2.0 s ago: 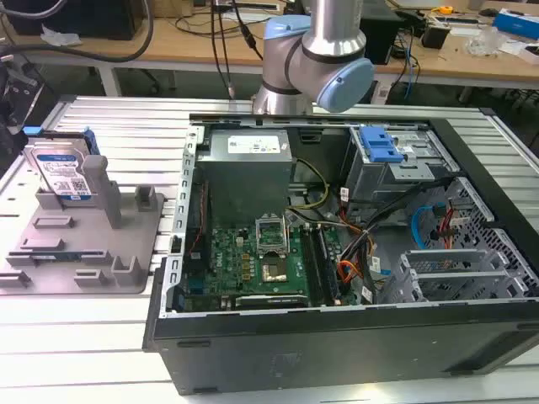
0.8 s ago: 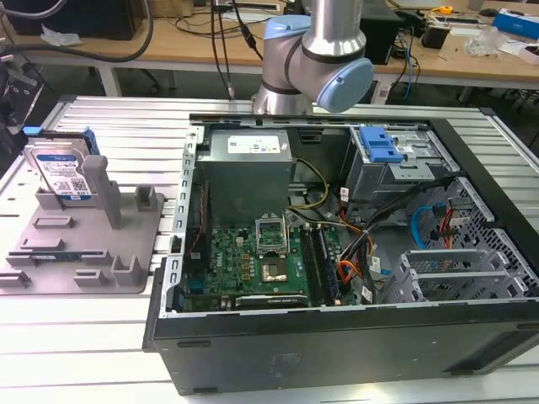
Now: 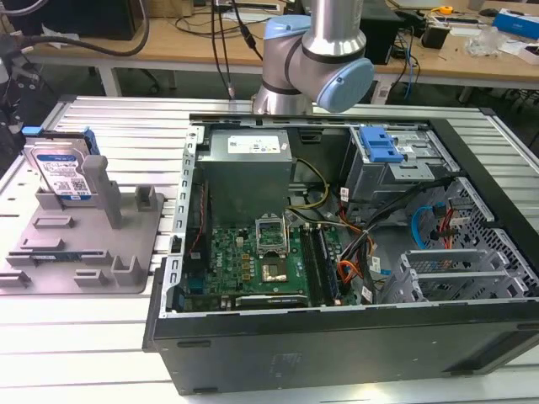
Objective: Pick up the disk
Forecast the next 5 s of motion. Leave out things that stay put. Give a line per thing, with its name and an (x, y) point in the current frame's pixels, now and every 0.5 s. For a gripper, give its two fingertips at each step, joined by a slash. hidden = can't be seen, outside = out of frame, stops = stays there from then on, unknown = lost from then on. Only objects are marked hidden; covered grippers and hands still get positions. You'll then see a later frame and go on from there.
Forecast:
black robot gripper: (17, 151)/(19, 135) (21, 150)/(17, 136) (27, 148)/(14, 138) (35, 144)/(10, 142) (38, 142)/(7, 146) (37, 142)/(5, 150) (37, 142)/(3, 155) (36, 143)/(3, 160) (35, 144)/(4, 166) (35, 144)/(7, 169) (36, 144)/(10, 170)

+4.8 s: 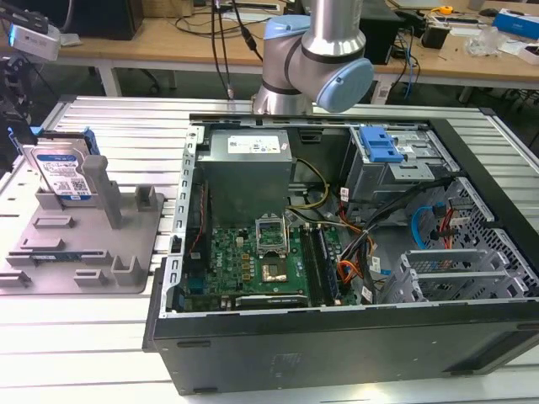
black robot gripper: (35, 144)/(9, 170) (36, 144)/(10, 171) (38, 140)/(13, 167) (41, 131)/(18, 156) (42, 121)/(22, 143) (38, 115)/(20, 136) (30, 112)/(13, 133) (32, 114)/(15, 136) (34, 117)/(18, 138) (35, 119)/(20, 141) (37, 122)/(23, 144)

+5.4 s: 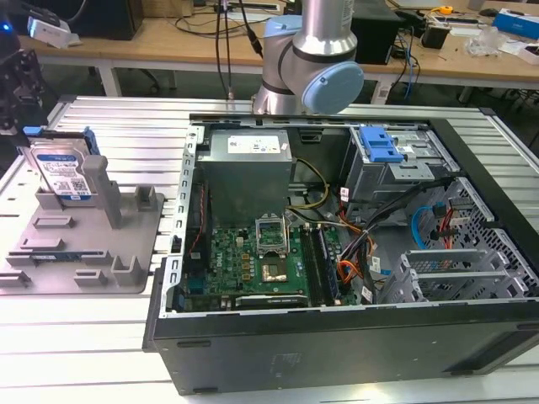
black robot gripper: (39, 125)/(24, 146) (42, 128)/(28, 149) (44, 131)/(30, 151) (45, 133)/(32, 152) (45, 135)/(33, 154) (46, 137)/(34, 156) (46, 139)/(35, 158) (46, 140)/(36, 158) (44, 145)/(37, 158) (42, 149)/(38, 157) (42, 149)/(38, 157)

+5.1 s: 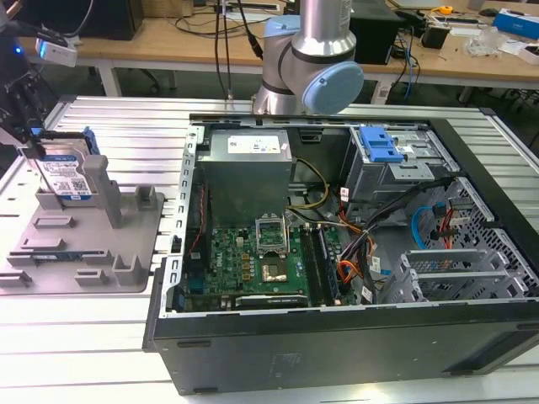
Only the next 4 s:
hard disk in blue caddy: (60, 167) (57, 160) (52, 148) (44, 132) (36, 114) (30, 102) (18, 76) (10, 58) (5, 45)
black robot gripper: (42, 149)/(38, 157) (39, 142)/(34, 151) (30, 128)/(26, 137) (20, 109)/(16, 118) (9, 88)/(5, 97) (3, 74)/(0, 83) outside outside outside

